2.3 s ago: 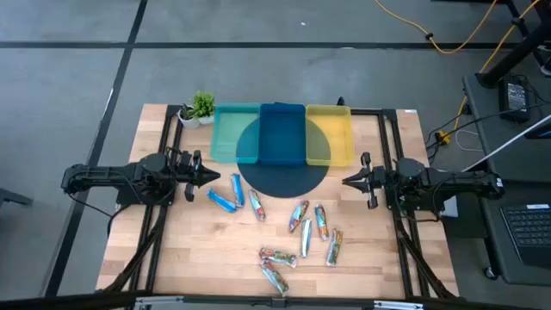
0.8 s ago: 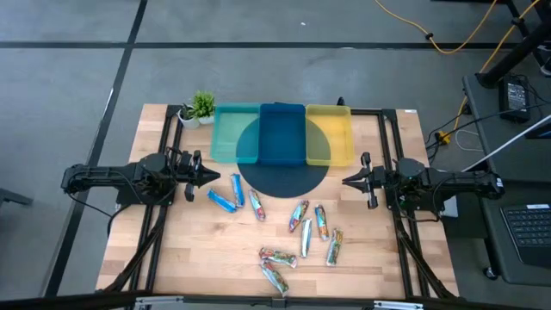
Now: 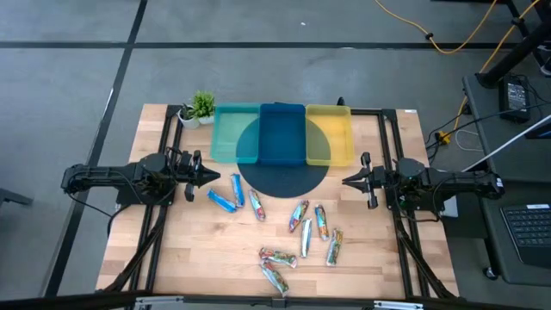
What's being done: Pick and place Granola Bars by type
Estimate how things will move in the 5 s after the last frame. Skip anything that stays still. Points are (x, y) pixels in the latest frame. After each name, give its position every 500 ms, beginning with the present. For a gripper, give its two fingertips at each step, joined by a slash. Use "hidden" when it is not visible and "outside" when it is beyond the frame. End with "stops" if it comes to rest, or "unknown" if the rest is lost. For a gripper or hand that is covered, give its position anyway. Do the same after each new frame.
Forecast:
robot's left gripper: (221, 176)/(221, 176) (221, 176)/(221, 176) (221, 176)/(221, 176) (221, 176)/(221, 176) (221, 176)/(221, 176) (221, 175)/(221, 176) (221, 164)/(221, 165) (216, 164)/(216, 165) (211, 157)/(211, 158) (231, 170)/(231, 171) (229, 189)/(229, 190)
robot's right gripper: (342, 183)/(342, 181) (342, 183)/(342, 181) (342, 183)/(342, 181) (342, 183)/(342, 181) (342, 183)/(342, 181) (341, 176)/(342, 174) (346, 165)/(346, 164) (341, 153)/(341, 151) (325, 150)/(325, 148) stops

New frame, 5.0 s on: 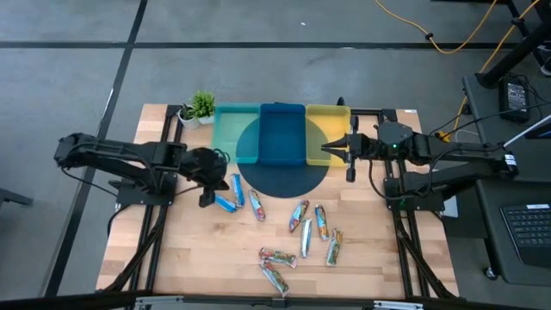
blue granola bar: (221, 201) (221, 201) (221, 201) (221, 201) (221, 201) (224, 201) (227, 197) (231, 180) (235, 163) (232, 138) (227, 112)
robot's left gripper: (229, 189)/(229, 190) (225, 195)/(224, 202) (226, 191)/(225, 201) (224, 194)/(223, 205) (222, 197)/(220, 207) (219, 202)/(218, 205) (226, 193)/(225, 195) (243, 163)/(243, 164) (243, 158)/(244, 160) (237, 134)/(238, 136) (232, 108)/(233, 108)

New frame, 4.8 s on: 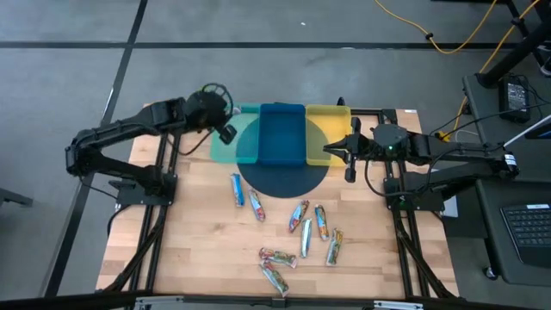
blue granola bar: (225, 116) (231, 107) (238, 121) (238, 133) (238, 136) (239, 137) (240, 142) (240, 146) stops
robot's left gripper: (230, 114)/(230, 114) (234, 107)/(235, 107) (241, 120)/(242, 120) (237, 130)/(238, 131) (238, 132)/(238, 133) (239, 131)/(240, 132) (239, 138)/(240, 138) (240, 140)/(241, 141) (239, 141)/(242, 145) (243, 132)/(246, 139) (244, 125)/(247, 133)

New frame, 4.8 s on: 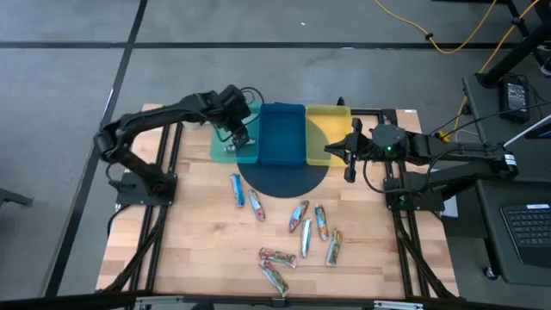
robot's left gripper: (244, 126)/(248, 133) (244, 129)/(246, 138) (246, 158)/(245, 167) (241, 179)/(240, 187) (231, 185)/(235, 190) (235, 190)/(240, 194) (235, 194)/(240, 198) (239, 197)/(244, 201) (238, 201)/(243, 205) (235, 206)/(244, 213) (243, 206)/(253, 211)

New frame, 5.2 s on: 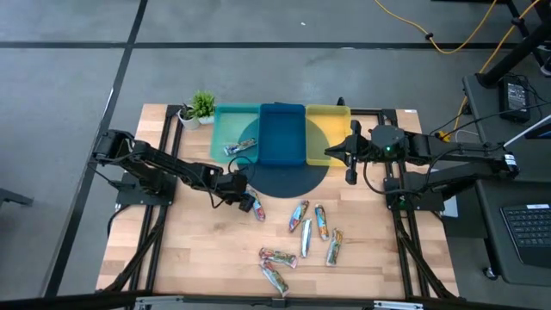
blue granola bar: (240, 189) (239, 189) (235, 189) (235, 186) hidden hidden (227, 185) stops
robot's left gripper: (243, 201)/(253, 206) (236, 198)/(245, 203) (226, 202)/(233, 206) (230, 203)/(237, 207) (236, 192)/(243, 196) (232, 186)/(240, 190) (209, 190)/(219, 194) (224, 186)/(232, 190) (233, 175)/(243, 176) (229, 184)/(238, 186) (222, 189)/(236, 191)

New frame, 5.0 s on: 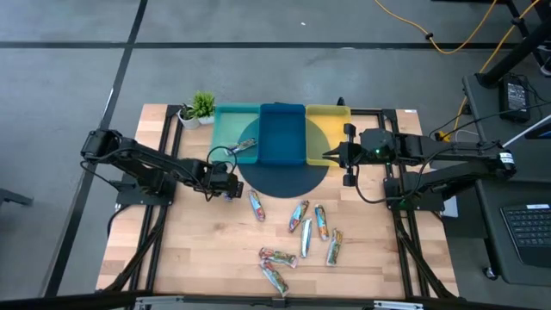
blue granola bar: (227, 185) hidden (232, 171) (238, 151) (242, 121) (231, 104) (222, 79) (228, 89) (233, 99) (234, 110) (235, 121)
robot's left gripper: (222, 189)/(236, 191) (220, 193)/(231, 196) (228, 195)/(229, 196) (251, 159)/(252, 160) (245, 137)/(245, 138) (231, 123)/(232, 123) (225, 91)/(225, 91) (233, 96)/(234, 97) (234, 119)/(234, 119) (235, 135)/(235, 135) (234, 137)/(234, 137)

